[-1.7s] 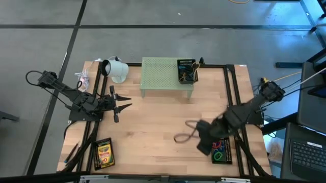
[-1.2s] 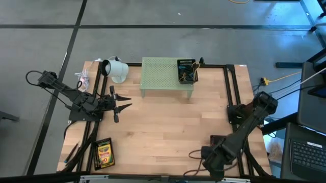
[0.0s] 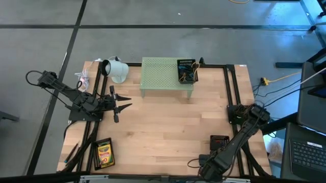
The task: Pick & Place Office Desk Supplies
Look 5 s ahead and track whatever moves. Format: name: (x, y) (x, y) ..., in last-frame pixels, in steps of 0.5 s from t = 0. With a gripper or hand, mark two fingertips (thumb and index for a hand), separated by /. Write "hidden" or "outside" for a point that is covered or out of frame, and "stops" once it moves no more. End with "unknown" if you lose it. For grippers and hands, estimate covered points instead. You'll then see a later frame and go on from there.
black basket with coloured cable coils: (221, 150) (222, 150) (221, 146) (208, 130) (189, 105) (179, 85) (172, 78) (168, 73) (165, 69) (164, 68) (162, 70)
robot's right gripper: (216, 167)/(216, 160) (215, 162)/(215, 162) (216, 158)/(216, 158) (203, 142)/(203, 142) (184, 120)/(184, 120) (178, 96)/(178, 96) (172, 92)/(172, 91) (163, 86)/(163, 86) (161, 81)/(161, 81) (160, 81)/(160, 80) (158, 82)/(158, 82)

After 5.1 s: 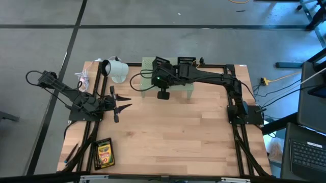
robot's left gripper: (131, 99)/(132, 104) (131, 99)/(132, 104) (131, 99)/(132, 104) (132, 100)/(133, 104) (141, 91)/(144, 98) (159, 84)/(160, 91) (163, 80)/(165, 87) (161, 80)/(163, 85) (163, 85)/(163, 85) (164, 83)/(164, 83) (166, 82)/(166, 82)
robot's right gripper: (159, 82)/(159, 82) (158, 83)/(159, 81) (158, 83)/(158, 80) (161, 79)/(161, 74) (178, 87)/(179, 82) (190, 92)/(191, 88) (201, 93)/(203, 89) (195, 101)/(197, 97) stops

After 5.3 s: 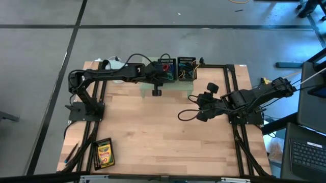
black basket with yellow crayon box: (104, 154) (104, 154) (104, 154) (104, 154) (104, 154) (104, 154) (104, 154) (104, 154) (104, 153) (110, 145) (120, 131)
robot's left gripper: (166, 81)/(166, 82) (167, 78)/(167, 82) (148, 99)/(148, 104) (123, 124)/(125, 129) (113, 154)/(115, 158) (103, 164)/(103, 170) (106, 164)/(106, 169) (110, 163)/(110, 167) (108, 163)/(108, 167) (107, 165)/(107, 165) (118, 144)/(118, 145)

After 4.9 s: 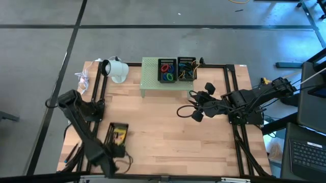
black basket with yellow crayon box: (116, 137) (133, 108) (145, 77) (146, 73) (147, 70) stops
robot's left gripper: (115, 150)/(115, 150) (131, 120)/(131, 120) (142, 91)/(142, 91) (146, 83)/(145, 84) (146, 81)/(146, 82) (148, 79)/(148, 81) (149, 78)/(149, 81) (146, 83)/(146, 86) (138, 88)/(140, 91) (124, 92)/(125, 95) (129, 102)/(130, 105)
robot's right gripper: (189, 101)/(191, 97) (189, 102)/(191, 98) (189, 102)/(191, 98) (189, 104)/(190, 100) (189, 104)/(190, 100) (189, 104)/(190, 100) (189, 105)/(190, 100) (190, 113)/(190, 109) (191, 121)/(191, 117) (195, 121)/(195, 116) (197, 119)/(197, 115)

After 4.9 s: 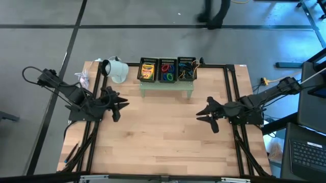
hand on the right: outside outside outside (67, 2)/(70, 6) (2, 56)/(1, 62) outside outside outside outside outside outside
robot's left gripper: (128, 100)/(129, 103) (128, 104)/(128, 106) (126, 103)/(127, 105) (127, 103)/(127, 106) (130, 110)/(129, 113) (129, 110)/(129, 112) (131, 110)/(131, 113) (131, 110)/(131, 112) (129, 106)/(128, 109) (128, 102)/(129, 105) (128, 102)/(129, 105)
robot's right gripper: (196, 119)/(196, 115) (199, 119)/(198, 116) (201, 119)/(200, 115) (201, 119)/(200, 115) (201, 119)/(200, 115) (201, 119)/(200, 115) (201, 119)/(200, 115) (201, 119)/(200, 116) (201, 118)/(200, 115) (201, 105)/(202, 102) (201, 105)/(202, 102)

